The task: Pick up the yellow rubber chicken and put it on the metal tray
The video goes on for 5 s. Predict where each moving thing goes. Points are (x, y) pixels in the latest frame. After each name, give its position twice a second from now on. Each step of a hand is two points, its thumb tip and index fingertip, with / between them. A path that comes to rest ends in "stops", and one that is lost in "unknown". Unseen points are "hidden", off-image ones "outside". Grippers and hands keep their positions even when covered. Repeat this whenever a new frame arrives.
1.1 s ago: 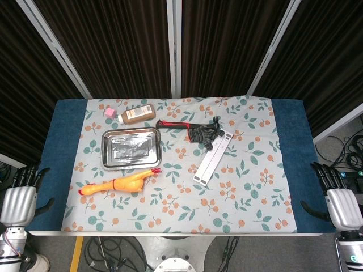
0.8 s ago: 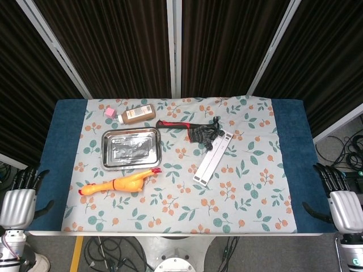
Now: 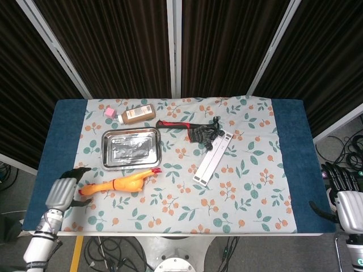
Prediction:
yellow rubber chicken: (121, 183) (121, 183) (121, 183) (121, 182) (127, 179) (134, 182) (166, 171) (175, 166) (177, 163) (178, 164) (179, 165)
left robot hand: (91, 200)/(91, 169) (103, 199)/(103, 175) (105, 197)/(105, 178) (107, 193)/(107, 182) (108, 192)/(108, 182) (112, 192)/(113, 182) (141, 179)/(143, 169) (151, 173)/(152, 163) (154, 171)/(155, 160) stops
right robot hand: (310, 202)/(322, 165) (310, 201)/(320, 164) (309, 202)/(320, 164) (308, 202)/(319, 164) (306, 203)/(316, 164) (283, 201)/(285, 161) (237, 191)/(226, 150) (207, 180)/(189, 143) (192, 174)/(177, 145) (187, 175)/(176, 152) (187, 176)/(177, 154)

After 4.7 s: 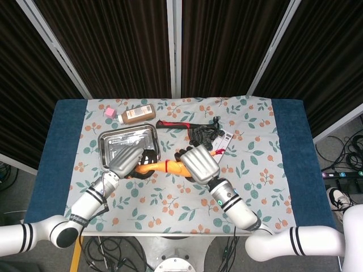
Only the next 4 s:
yellow rubber chicken: (178, 166) (179, 165) (179, 166) (178, 167) (179, 172) (174, 166) (153, 151) (131, 145) (127, 149)
left robot hand: (154, 171)/(155, 162) (155, 171)/(156, 162) (154, 171)/(155, 162) (154, 171)/(155, 162) (153, 171)/(154, 162) (148, 169)/(149, 160) (130, 161)/(130, 151) (113, 156)/(112, 148) (112, 161)/(110, 142)
right robot hand: (186, 177)/(175, 155) (188, 176)/(178, 154) (187, 176)/(177, 154) (187, 179)/(176, 156) (186, 184)/(175, 161) (189, 181)/(174, 152) (206, 180)/(189, 142) (245, 179)/(238, 137) (269, 178)/(271, 135)

